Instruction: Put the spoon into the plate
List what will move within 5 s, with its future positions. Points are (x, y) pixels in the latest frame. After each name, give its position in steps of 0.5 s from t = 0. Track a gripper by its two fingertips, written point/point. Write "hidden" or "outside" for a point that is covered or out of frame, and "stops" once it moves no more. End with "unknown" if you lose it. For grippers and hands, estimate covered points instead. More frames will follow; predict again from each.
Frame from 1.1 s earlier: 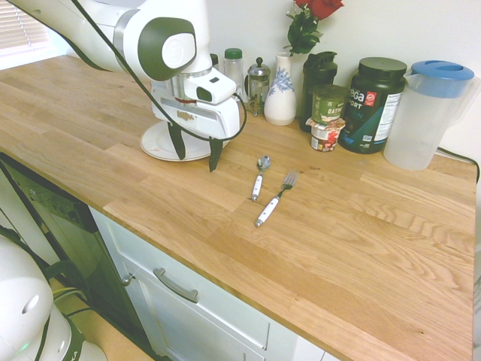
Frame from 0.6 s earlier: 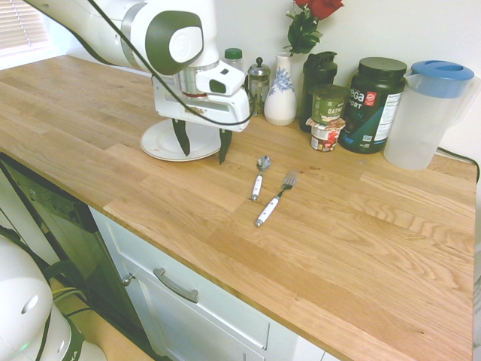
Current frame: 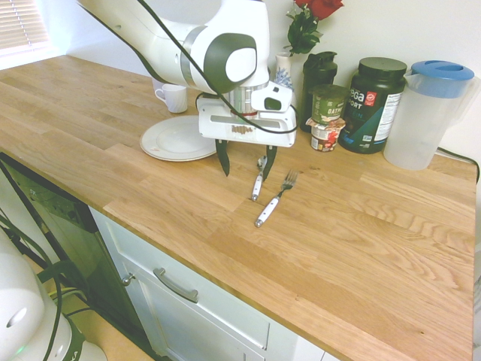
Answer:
white-handled spoon: (260, 178) (260, 178) (259, 178) (258, 178) (261, 173) (241, 142) (209, 125) (184, 127) (182, 129) (183, 130) (183, 133)
robot gripper: (227, 176)/(264, 180) (233, 179)/(263, 182) (239, 181)/(263, 184) (247, 183)/(261, 185) (255, 179)/(263, 180) (233, 148)/(240, 150) (201, 129)/(206, 131) (175, 131)/(181, 134) (173, 132)/(178, 135) (174, 133)/(179, 136) (174, 135)/(180, 139)

